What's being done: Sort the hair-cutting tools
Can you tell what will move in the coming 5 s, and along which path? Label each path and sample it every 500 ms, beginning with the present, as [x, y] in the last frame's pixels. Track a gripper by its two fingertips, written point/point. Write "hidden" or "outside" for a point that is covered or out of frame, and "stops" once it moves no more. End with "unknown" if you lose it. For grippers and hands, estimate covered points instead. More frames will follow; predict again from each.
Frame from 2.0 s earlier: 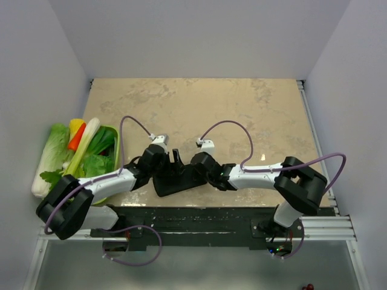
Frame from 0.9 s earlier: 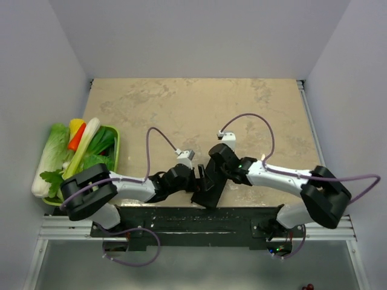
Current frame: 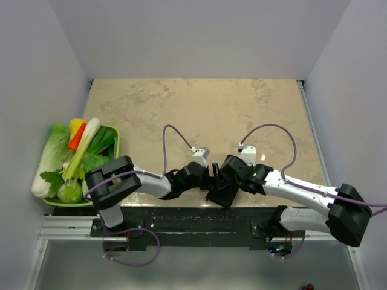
black zippered case: [227, 181] [227, 181] [223, 175] [220, 170] [216, 165] [213, 159] [209, 154] [205, 148] [202, 143] [198, 138] [195, 132]
robot's left gripper: [214, 182]/[228, 183] [214, 182]/[228, 183] [213, 181]/[228, 183] [216, 178]/[230, 182] [216, 178]/[229, 183] [217, 179]/[223, 183] [219, 183]/[224, 188] [228, 188]/[231, 194] [227, 190]/[229, 191] [217, 172]/[221, 174] [203, 146]/[207, 146]
robot's right gripper: [238, 178]/[242, 179] [240, 178]/[245, 179] [239, 182]/[244, 184] [239, 183]/[244, 185] [240, 184]/[244, 186] [240, 185]/[245, 188] [241, 185]/[246, 188] [242, 186]/[247, 189] [242, 186]/[247, 188] [236, 171]/[241, 171] [212, 172]/[215, 171]

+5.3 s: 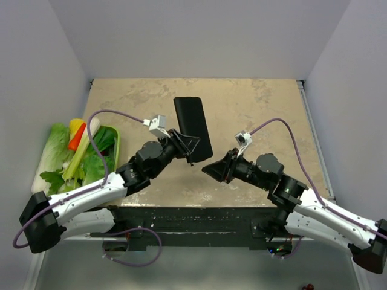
black zippered case: [193, 129] [190, 128] [187, 127] [184, 126] [182, 125] [179, 124] [179, 126] [180, 129] [180, 126] [179, 122] [175, 121]
robot's left gripper: [194, 138]/[198, 138] [187, 136]/[191, 135] [184, 134]/[188, 133] [183, 133]/[187, 132] [183, 133]/[186, 132] [182, 133]/[186, 131] [182, 133]/[185, 132] [182, 137]/[186, 136] [183, 140]/[187, 140] [182, 131]/[186, 131] [178, 128]/[181, 128]
robot's right gripper: [202, 169]/[205, 167] [192, 162]/[194, 160] [187, 163]/[189, 162] [183, 164]/[186, 164] [181, 164]/[184, 163] [180, 161]/[181, 161] [181, 161]/[181, 161] [181, 167]/[181, 167] [182, 172]/[182, 172] [175, 203]/[175, 203] [188, 194]/[191, 188]

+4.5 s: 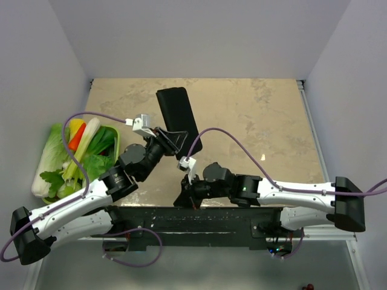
black zippered case: [179, 122] [175, 121] [173, 121] [173, 122] [172, 124] [172, 125] [171, 127] [171, 128] [171, 129] stops
robot's left gripper: [182, 132]/[186, 132] [178, 128]/[181, 128] [177, 129]/[181, 128] [177, 130]/[180, 129] [176, 131]/[180, 130] [175, 130]/[179, 130] [174, 129]/[177, 129] [176, 132]/[179, 132] [181, 139]/[185, 140] [178, 141]/[182, 142] [180, 143]/[184, 144]
robot's right gripper: [174, 202]/[174, 202] [188, 195]/[191, 189] [183, 178]/[188, 173] [177, 169]/[182, 164] [171, 164]/[176, 160] [171, 163]/[175, 160] [170, 159]/[171, 159] [173, 161]/[174, 161] [183, 167]/[183, 167] [183, 168]/[183, 168] [183, 172]/[183, 172]

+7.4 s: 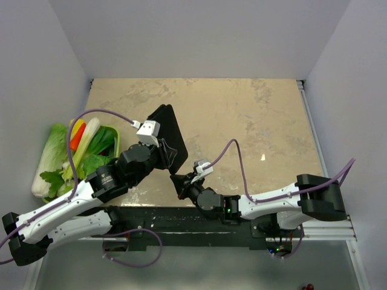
black zippered case: [167, 139] [166, 140] [163, 144] [158, 155] [147, 143] [140, 128] [147, 125] [149, 124] [148, 124] stops
robot's left gripper: [169, 147]/[174, 148] [167, 150]/[173, 151] [164, 150]/[170, 151] [158, 163]/[163, 164] [145, 146]/[150, 147] [152, 141]/[156, 143] [160, 138]/[164, 139] [155, 136]/[158, 137] stops
robot's right gripper: [173, 177]/[173, 177] [172, 181]/[172, 181] [168, 182]/[168, 182] [161, 198]/[161, 198] [191, 239]/[191, 239] [185, 222]/[192, 207] [171, 187]/[188, 173] [150, 175]/[162, 160] [167, 184]/[176, 169] [158, 184]/[167, 170] [156, 176]/[164, 163]

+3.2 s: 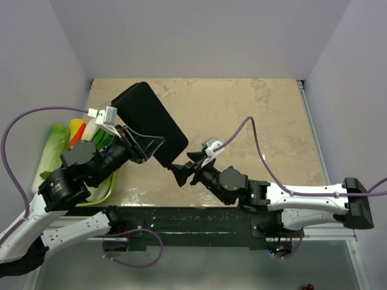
black zippered case: [150, 124] [149, 124] [148, 124] [147, 124] [146, 124] [145, 124] [144, 124] [147, 130] [152, 138] [151, 141] [141, 138]
robot's left gripper: [160, 136]/[164, 137] [153, 136]/[157, 137] [153, 137]/[157, 137] [154, 136]/[158, 137] [154, 136]/[158, 137] [153, 136]/[157, 137] [153, 136]/[157, 137] [154, 139]/[159, 140] [158, 149]/[162, 151] [157, 152]/[161, 154] [148, 156]/[152, 157]
robot's right gripper: [169, 165]/[186, 154] [156, 186]/[165, 171] [164, 184]/[172, 170] [157, 178]/[166, 164] [153, 175]/[160, 164] [151, 173]/[155, 167] [152, 171]/[154, 168] [156, 173]/[156, 173] [165, 177]/[165, 177] [166, 182]/[166, 182] [152, 193]/[152, 193]

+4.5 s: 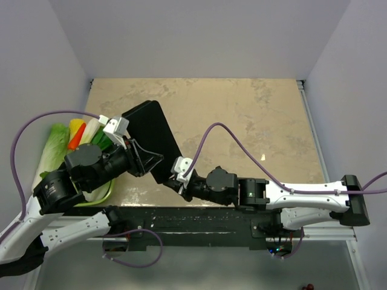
black zippered case: [152, 141] [142, 139] [124, 117] [129, 118] [136, 122] [137, 124] [136, 126] [137, 136] [139, 149] [132, 147] [122, 141]
robot's left gripper: [157, 152]/[161, 154] [148, 156]/[152, 157] [139, 127]/[143, 129] [144, 130]/[148, 131] [150, 134]/[153, 135] [152, 136]/[155, 137] [150, 137]/[153, 138] [147, 148]/[149, 148] [149, 160]/[150, 160] [119, 150]/[118, 149] [131, 147]/[130, 147]
robot's right gripper: [166, 182]/[166, 182] [152, 193]/[152, 193] [172, 221]/[172, 221] [167, 199]/[176, 185] [162, 173]/[172, 161] [155, 172]/[163, 162] [160, 166]/[160, 165] [162, 179]/[162, 179] [166, 192]/[166, 192] [185, 215]/[185, 215] [169, 205]/[174, 189]

